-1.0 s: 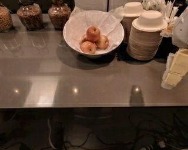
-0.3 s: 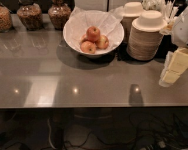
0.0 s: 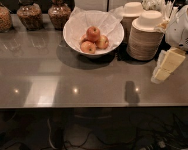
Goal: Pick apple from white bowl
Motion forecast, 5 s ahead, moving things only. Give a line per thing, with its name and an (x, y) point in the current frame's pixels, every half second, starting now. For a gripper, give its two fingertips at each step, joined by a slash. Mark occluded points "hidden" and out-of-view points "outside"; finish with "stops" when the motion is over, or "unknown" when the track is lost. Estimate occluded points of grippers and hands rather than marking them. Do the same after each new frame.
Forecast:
robot gripper: (155, 82)/(155, 28) (139, 69)/(143, 15) (129, 57)/(124, 4) (124, 50)/(114, 0) (118, 46)/(102, 0) (114, 45)/(97, 0) (110, 45)/(92, 2) (103, 45)/(88, 13) (99, 45)/(87, 20) (98, 45)/(86, 22) (97, 45)/(86, 23)

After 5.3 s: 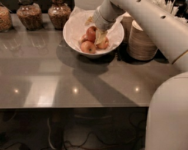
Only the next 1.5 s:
red apple: (93, 34) (96, 32) (99, 31) (100, 30)
robot gripper: (96, 44)/(85, 24) (99, 43)/(89, 24) (102, 42)/(93, 23) (104, 41)/(95, 23)

